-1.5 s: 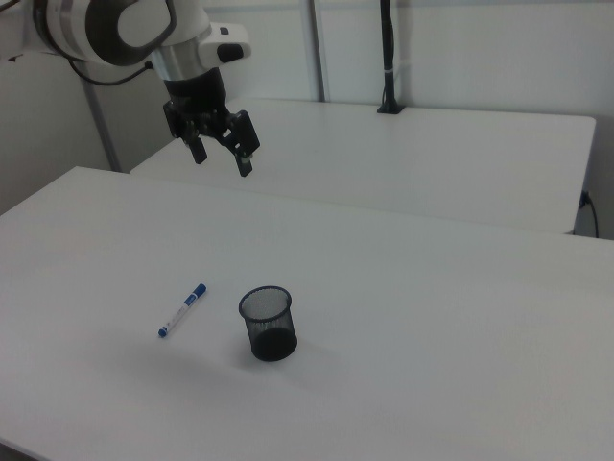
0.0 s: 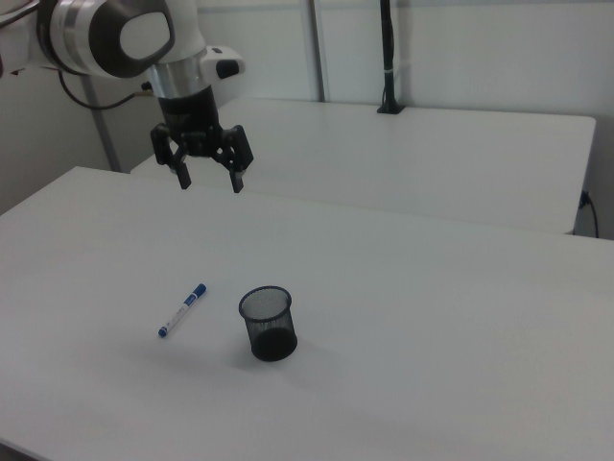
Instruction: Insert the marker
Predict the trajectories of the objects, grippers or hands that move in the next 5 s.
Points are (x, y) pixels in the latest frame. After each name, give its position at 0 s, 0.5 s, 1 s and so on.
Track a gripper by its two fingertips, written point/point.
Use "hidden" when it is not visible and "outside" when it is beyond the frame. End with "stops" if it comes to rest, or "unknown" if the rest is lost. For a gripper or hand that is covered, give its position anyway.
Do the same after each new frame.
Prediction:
blue and white marker: (182, 310) (182, 310) (182, 310) (182, 310) (182, 310) (180, 303) (207, 290) (239, 276) (271, 262) (275, 269) (274, 283)
gripper: (239, 190)/(191, 186) (200, 228)/(154, 228) (207, 271)/(167, 268) (214, 291)/(185, 287) (206, 295)/(193, 292) (202, 291)/(196, 289) (216, 227)/(210, 225) (254, 225)/(247, 222) (292, 232)/(284, 230) (292, 241)/(284, 240) (293, 247)/(285, 245)

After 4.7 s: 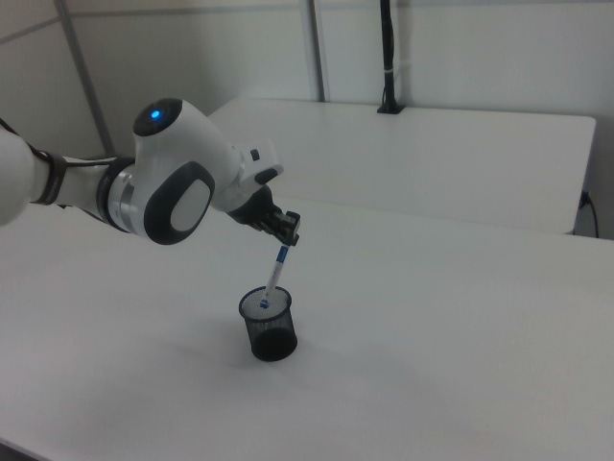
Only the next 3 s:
blue and white marker: (276, 272) (274, 289) (271, 306) (270, 313) stops
gripper: (295, 240)/(287, 238) (292, 249)/(283, 247) (298, 255)/(275, 249) (291, 227)/(255, 216) (250, 187)/(210, 175) (232, 185)/(191, 173) (243, 183)/(200, 173)

